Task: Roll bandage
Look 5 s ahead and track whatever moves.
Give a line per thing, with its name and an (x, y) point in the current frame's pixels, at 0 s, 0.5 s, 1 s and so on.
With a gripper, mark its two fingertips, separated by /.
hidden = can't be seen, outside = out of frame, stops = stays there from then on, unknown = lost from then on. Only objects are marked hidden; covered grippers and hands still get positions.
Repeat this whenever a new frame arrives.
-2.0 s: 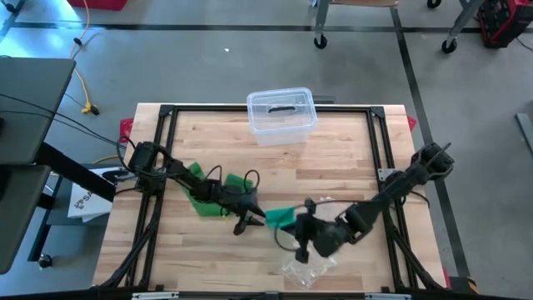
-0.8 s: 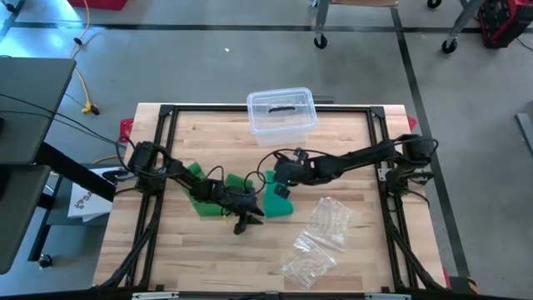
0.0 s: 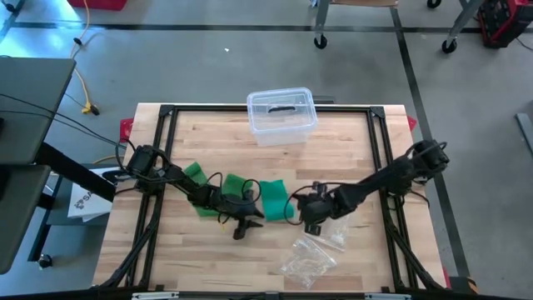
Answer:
teal bandage: (275, 200) (276, 200) (277, 199) (278, 204) (276, 212) (275, 211) (275, 212) (276, 214) (277, 219) stops
robot's left gripper: (264, 218)/(263, 226) (268, 209)/(268, 218) (269, 206)/(269, 212) (269, 215)/(269, 215) (269, 213)/(269, 213) (266, 214)/(266, 215) (266, 215)/(266, 215) (259, 230)/(259, 231) (257, 228)/(257, 229) (259, 238)/(259, 238) (269, 231)/(268, 233)
robot's right gripper: (303, 213)/(304, 206) (289, 214)/(291, 208) (286, 212)/(287, 206) (297, 215)/(300, 208) (303, 222)/(305, 215) (293, 227)/(295, 219) (286, 218)/(289, 210) (292, 192)/(292, 191) (296, 204)/(296, 204) (298, 197)/(298, 197) (297, 204)/(297, 204)

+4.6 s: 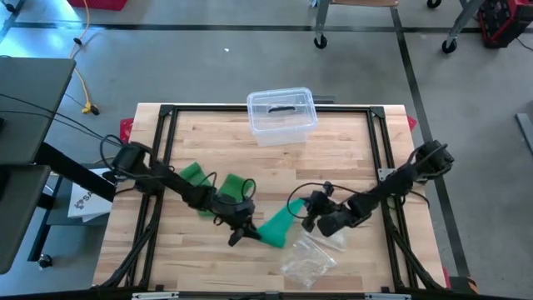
teal bandage: (278, 225) (277, 220) (275, 215) (276, 217) (275, 219) (275, 216) (275, 211) (276, 209) (278, 209) (278, 210) (276, 196)
robot's left gripper: (261, 238)/(261, 239) (269, 229)/(266, 233) (261, 208)/(258, 214) (258, 228)/(252, 233) (262, 225)/(255, 234) (259, 207)/(255, 215) (257, 200)/(257, 200) (257, 202)/(257, 202) (259, 209)/(259, 209) (257, 214)/(257, 215) (262, 199)/(262, 199)
robot's right gripper: (299, 199)/(299, 199) (296, 205)/(296, 205) (293, 210)/(293, 210) (286, 197)/(286, 197) (288, 208)/(288, 208) (283, 221)/(283, 221) (283, 226)/(283, 226) (287, 219)/(287, 219) (298, 207)/(301, 203) (303, 208)/(306, 203) (305, 208)/(308, 203)

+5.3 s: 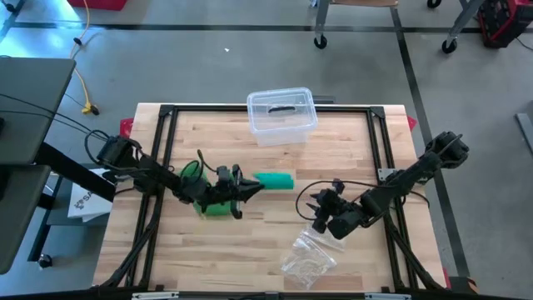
teal bandage: (274, 181) (275, 184) (276, 186) (277, 190) (282, 199) (289, 210) (294, 223) (300, 220) (305, 214) (306, 209) (307, 206)
robot's left gripper: (265, 184)/(265, 184) (265, 182)/(265, 183) (265, 185)/(265, 185) (267, 188)/(267, 189) (269, 201)/(267, 207) (265, 214)/(263, 224) (270, 221)/(270, 230) (270, 227)/(267, 235) (290, 227)/(289, 235) (294, 216)/(293, 223) (297, 206)/(297, 213)
robot's right gripper: (306, 204)/(310, 196) (297, 203)/(300, 191) (289, 202)/(293, 190) (288, 199)/(289, 194) (296, 203)/(296, 202) (305, 216)/(305, 216) (313, 222)/(313, 222) (318, 220)/(318, 220) (322, 211)/(322, 211) stops

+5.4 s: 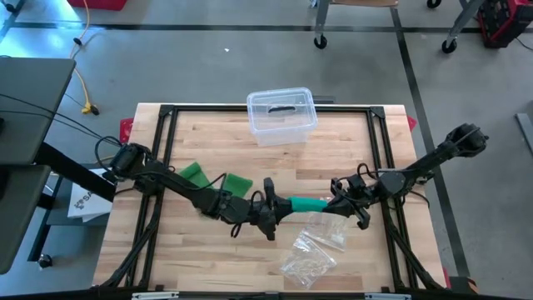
teal bandage: (307, 204) (300, 202) (292, 199) (294, 200) (292, 196) (291, 194) (291, 195) (291, 195) (290, 197) (288, 200) (283, 203)
robot's left gripper: (299, 205)/(299, 207) (281, 193)/(281, 194) (279, 189)/(279, 190) (288, 185)/(288, 185) (287, 181)/(287, 182) (287, 181)/(287, 182) (281, 171)/(281, 171) (278, 174)/(278, 174) (268, 161)/(268, 161) (269, 159)/(269, 160) (266, 197)/(266, 197)
robot's right gripper: (321, 210)/(321, 210) (317, 208)/(315, 201) (297, 225)/(296, 218) (299, 234)/(298, 227) (296, 215)/(295, 208) (294, 216)/(294, 215) (301, 234)/(301, 234) (296, 234)/(296, 234) (298, 241)/(298, 241) (303, 263)/(303, 263) (304, 210)/(304, 210)

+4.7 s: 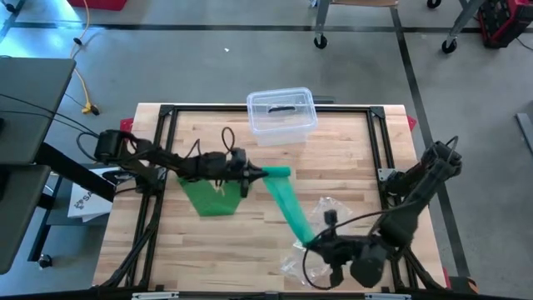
teal bandage: (287, 201) (280, 206) (274, 217) (273, 219) (274, 219) (274, 214) (275, 206) (274, 203) (276, 208) (274, 220) (275, 220)
robot's left gripper: (268, 172)/(268, 172) (261, 208)/(261, 208) (257, 218)/(256, 220) (255, 220)/(254, 226) (262, 210)/(260, 218) (260, 212)/(257, 221) (260, 214)/(257, 223) (260, 207)/(259, 216) (259, 218)/(258, 218) (263, 215)/(263, 215) (266, 203)/(266, 203)
robot's right gripper: (304, 247)/(304, 247) (301, 199)/(301, 199) (283, 213)/(283, 213) (283, 212)/(283, 212) (286, 222)/(286, 222) (292, 209)/(292, 209) (285, 193)/(285, 193) (284, 187)/(284, 187) (290, 192)/(290, 192) (289, 210)/(289, 210) (287, 214)/(287, 214)

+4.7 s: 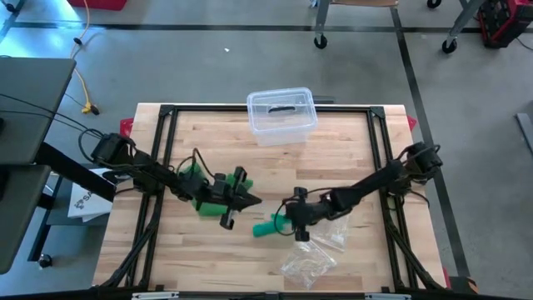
teal bandage: (272, 225) (277, 217) (281, 210) (284, 205) (287, 207) (289, 208) (290, 209) (291, 209) (290, 209) (287, 210) (281, 209)
robot's left gripper: (261, 202)/(261, 202) (265, 204)/(265, 204) (257, 213)/(257, 213) (255, 213)/(255, 217) (263, 209)/(263, 217) (270, 210)/(270, 218) (270, 214)/(269, 223) (270, 220)/(269, 229) (273, 220)/(272, 228) (272, 219)/(272, 227) (258, 214)/(258, 222)
robot's right gripper: (284, 217)/(284, 217) (285, 207)/(285, 207) (301, 186)/(304, 180) (309, 202)/(312, 191) (296, 227)/(297, 216) (295, 230)/(297, 219) (289, 227)/(288, 217) (291, 225)/(292, 217) (297, 223)/(298, 215) stops

